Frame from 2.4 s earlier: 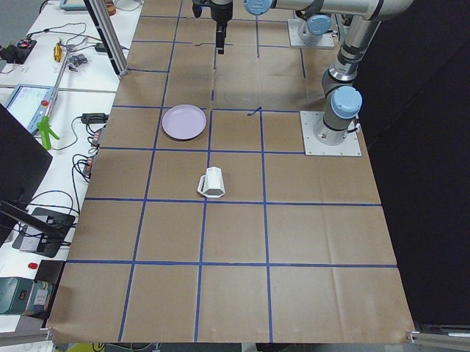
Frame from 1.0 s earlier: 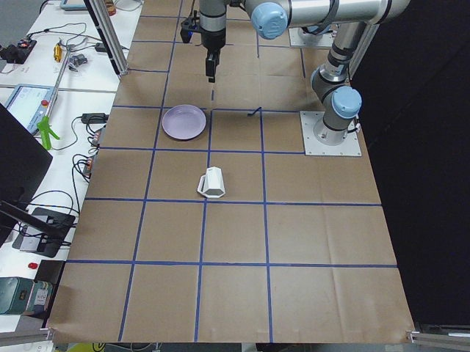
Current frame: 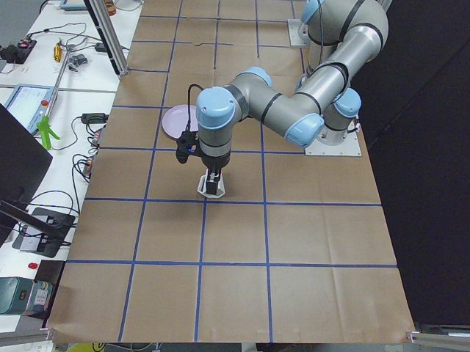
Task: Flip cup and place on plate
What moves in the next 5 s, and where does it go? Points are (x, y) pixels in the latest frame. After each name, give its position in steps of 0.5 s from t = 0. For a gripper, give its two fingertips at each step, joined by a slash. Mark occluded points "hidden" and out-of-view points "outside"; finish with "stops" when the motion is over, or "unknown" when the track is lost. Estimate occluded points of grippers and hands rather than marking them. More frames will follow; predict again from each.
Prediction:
white faceted cup: (212, 183) (212, 183) (212, 183) (212, 183) (212, 183) (212, 183) (212, 183) (212, 182) (211, 180) (206, 175) (205, 157)
robot's left gripper: (213, 192)/(218, 166) (214, 201)/(216, 175) (219, 210)/(219, 186) (225, 207)/(223, 188) (227, 199)/(224, 183) (221, 194)/(219, 178) (218, 190)/(216, 175) (216, 187)/(215, 176) (215, 181)/(215, 180) (210, 171)/(210, 170) (211, 141)/(210, 140)

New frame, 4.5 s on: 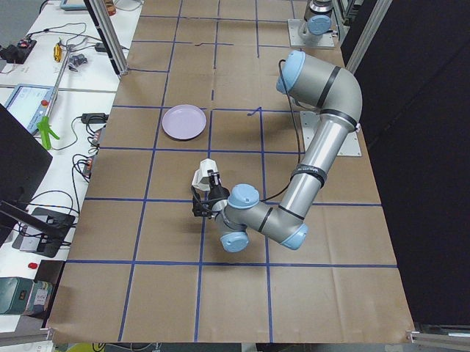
white faceted cup: (206, 175) (205, 157) (203, 139) (201, 121) (198, 102) (195, 84) (189, 96) (184, 115) (185, 117) stops
robot's left gripper: (210, 170)/(210, 169) (211, 140)/(210, 139) (213, 128)/(213, 126) (204, 108)/(204, 107) (196, 77)/(196, 76) (199, 68)/(200, 67) (196, 88)/(196, 87) (191, 107)/(191, 106) (191, 110)/(191, 109) (187, 112)/(190, 105) (181, 103)/(187, 89)

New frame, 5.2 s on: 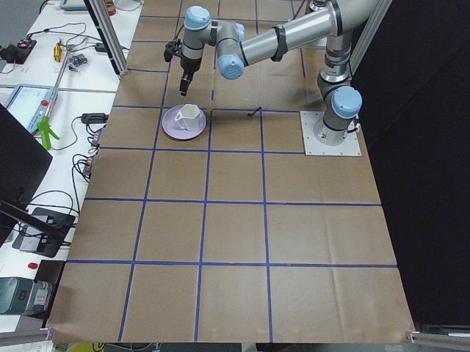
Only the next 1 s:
robot's left gripper: (185, 95)/(190, 81) (204, 70)/(207, 55) (211, 54)/(215, 41)

